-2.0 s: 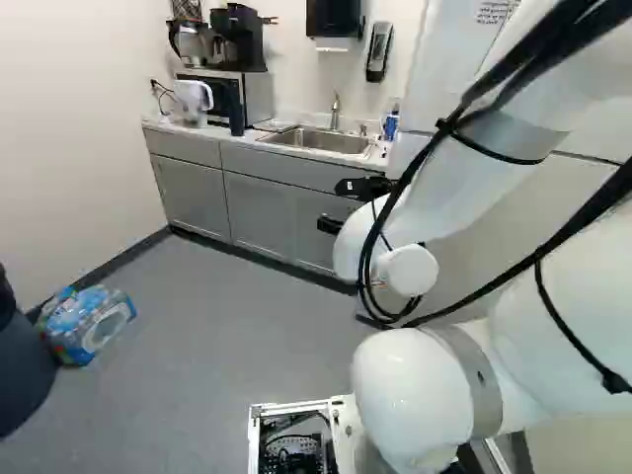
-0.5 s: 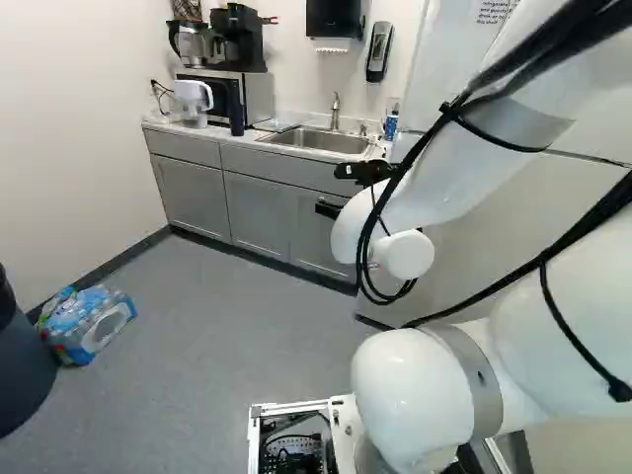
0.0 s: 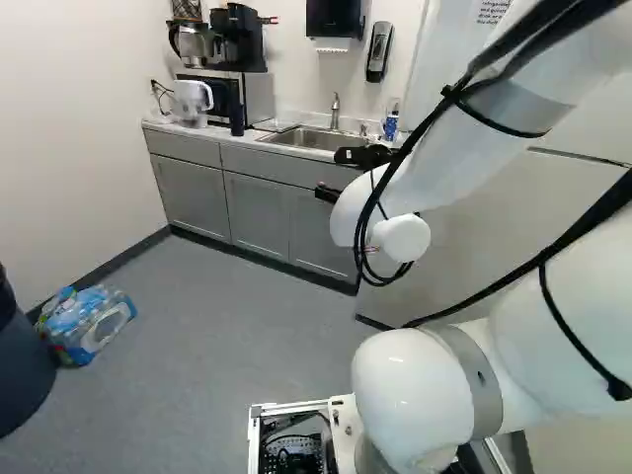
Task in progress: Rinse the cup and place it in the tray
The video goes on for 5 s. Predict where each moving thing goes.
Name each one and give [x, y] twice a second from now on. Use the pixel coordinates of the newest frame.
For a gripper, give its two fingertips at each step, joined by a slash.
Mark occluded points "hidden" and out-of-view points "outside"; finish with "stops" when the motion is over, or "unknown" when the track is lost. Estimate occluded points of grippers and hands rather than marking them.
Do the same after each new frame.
black gripper with red tips: [321, 185]/[370, 194] [321, 176]/[370, 184] [320, 167]/[369, 175] [320, 159]/[369, 167] [319, 151]/[369, 158] [319, 143]/[368, 150] [319, 136]/[368, 142] [319, 128]/[368, 134] [319, 120]/[368, 126] [318, 111]/[368, 117] [318, 101]/[368, 106]

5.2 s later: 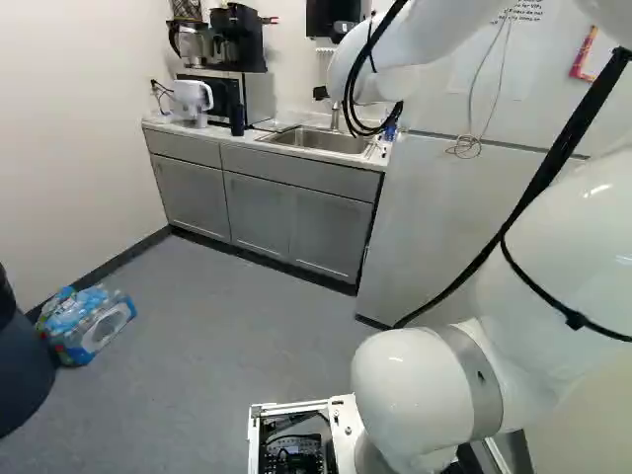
black gripper with red tips: [318, 97]/[368, 102] [319, 86]/[369, 91] stops

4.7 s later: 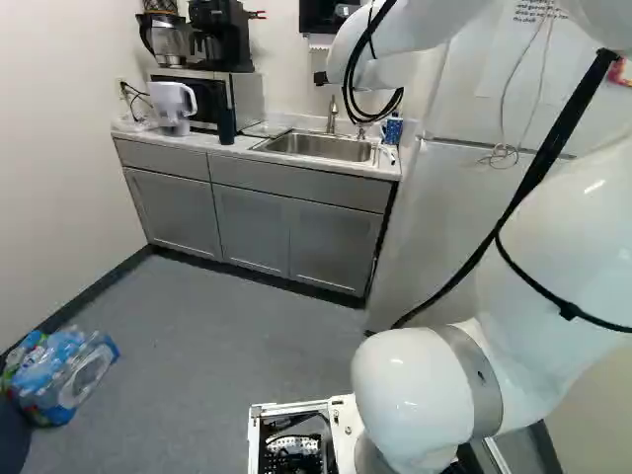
metal faucet lever: [334, 99] [341, 100] [347, 102] [352, 103] [357, 105] [367, 108] [377, 110] [384, 112] stops
black gripper with red tips: [319, 84]/[369, 89] [319, 84]/[369, 89] [319, 84]/[369, 89] [319, 84]/[369, 89] [319, 84]/[369, 89] [319, 84]/[369, 89] [319, 84]/[369, 89] [319, 84]/[369, 89] [319, 85]/[369, 89] [319, 89]/[368, 94] [323, 98]/[370, 102]

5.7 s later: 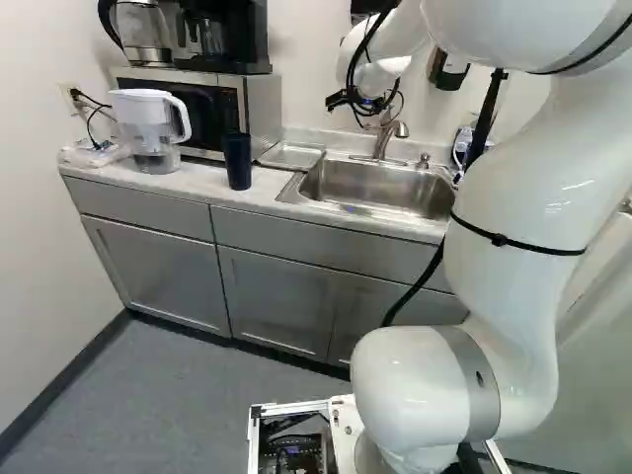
black gripper with red tips: [329, 111]/[373, 115] [334, 110]/[377, 114] [340, 111]/[382, 115] [343, 111]/[385, 115] [346, 111]/[387, 115] [348, 110]/[388, 114] [348, 108]/[387, 112] [349, 103]/[387, 107] [350, 99]/[388, 103] [347, 99]/[386, 103] [341, 100]/[382, 104]

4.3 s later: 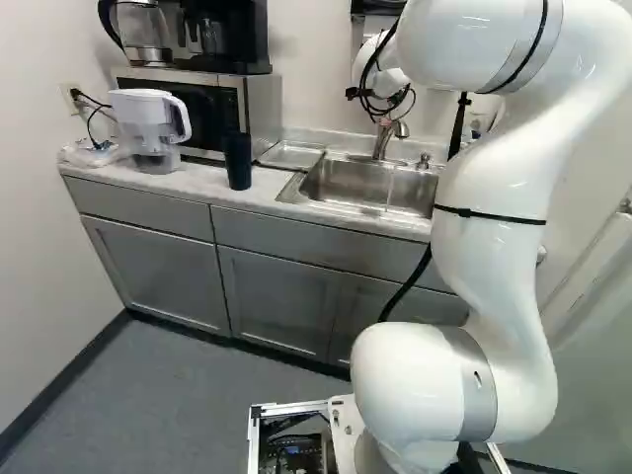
black gripper with red tips: [350, 99]/[388, 103] [344, 99]/[384, 103] [335, 103]/[378, 107] [328, 112]/[373, 116] [332, 124]/[378, 127] [338, 137]/[385, 140] [351, 145]/[399, 148] [365, 152]/[415, 156] [367, 153]/[417, 157] [354, 153]/[404, 156] [338, 153]/[388, 155]

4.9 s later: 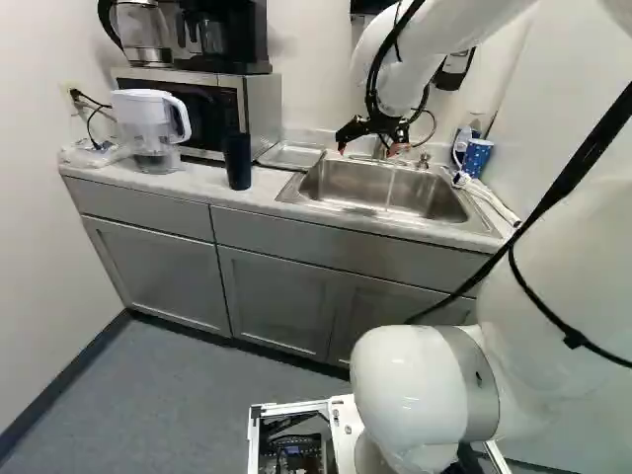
black gripper with red tips: [341, 153]/[391, 155] [325, 154]/[374, 156] [308, 154]/[357, 154] [292, 156]/[340, 153] [275, 156]/[323, 154] [256, 158]/[305, 151] [237, 159]/[286, 150] [226, 159]/[276, 150] [221, 162]/[271, 152] [216, 164]/[266, 154] [214, 166]/[264, 156]

